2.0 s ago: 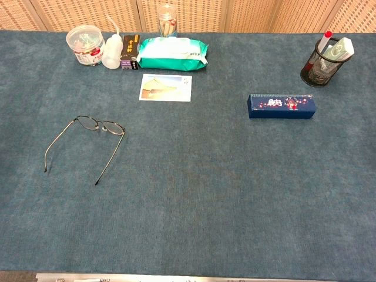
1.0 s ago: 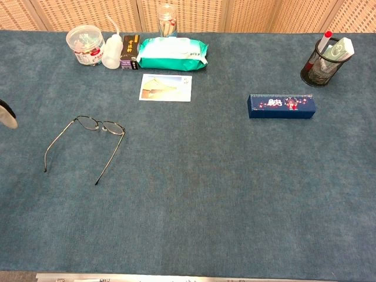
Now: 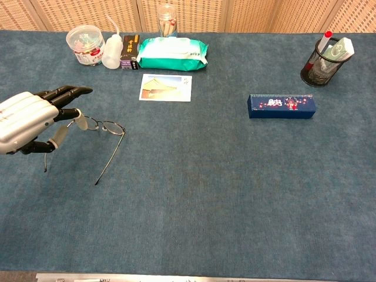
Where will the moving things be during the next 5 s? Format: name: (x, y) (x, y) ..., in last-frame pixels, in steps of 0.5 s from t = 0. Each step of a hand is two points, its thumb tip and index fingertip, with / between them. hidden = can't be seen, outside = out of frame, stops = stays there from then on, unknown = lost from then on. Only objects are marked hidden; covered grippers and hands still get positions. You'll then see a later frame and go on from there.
thin metal-framed eyeglasses: (89, 142) (89, 142) (89, 142) (89, 141) (92, 136) (109, 122) (117, 122) stops
white five-fingered robot hand: (65, 127)/(85, 129) (71, 120)/(85, 125) (73, 122)/(85, 127) (76, 121)/(86, 127) (84, 120)/(93, 126) (103, 123)/(110, 129) (107, 115)/(115, 120) (90, 94)/(105, 94) (50, 59)/(70, 38) (39, 68)/(45, 28) (50, 80)/(52, 35)

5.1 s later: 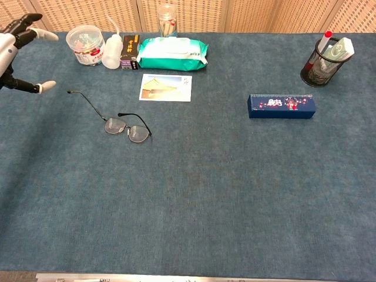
thin metal-framed eyeglasses: (117, 122) (118, 122) (122, 123) (126, 125) (127, 127) stops
white five-fingered robot hand: (55, 83)/(58, 39) (76, 86)/(80, 43) (93, 92)/(98, 49) (111, 104)/(121, 63) (128, 117)/(141, 79) (137, 124)/(150, 88) (138, 129)/(152, 95) (136, 133)/(151, 99) (118, 123)/(131, 88) (89, 106)/(98, 62) (85, 112)/(96, 59)

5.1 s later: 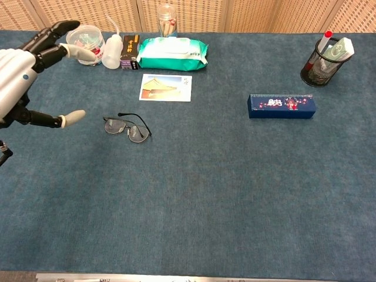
white five-fingered robot hand: (85, 113)/(95, 59) (128, 119)/(142, 65) (139, 115)/(154, 65) (139, 110)/(151, 64) (132, 108)/(142, 64) (127, 109)/(136, 67) (124, 111)/(132, 71) (124, 115)/(132, 76) (124, 119)/(133, 82) (124, 120)/(132, 84) (123, 114)/(132, 74)

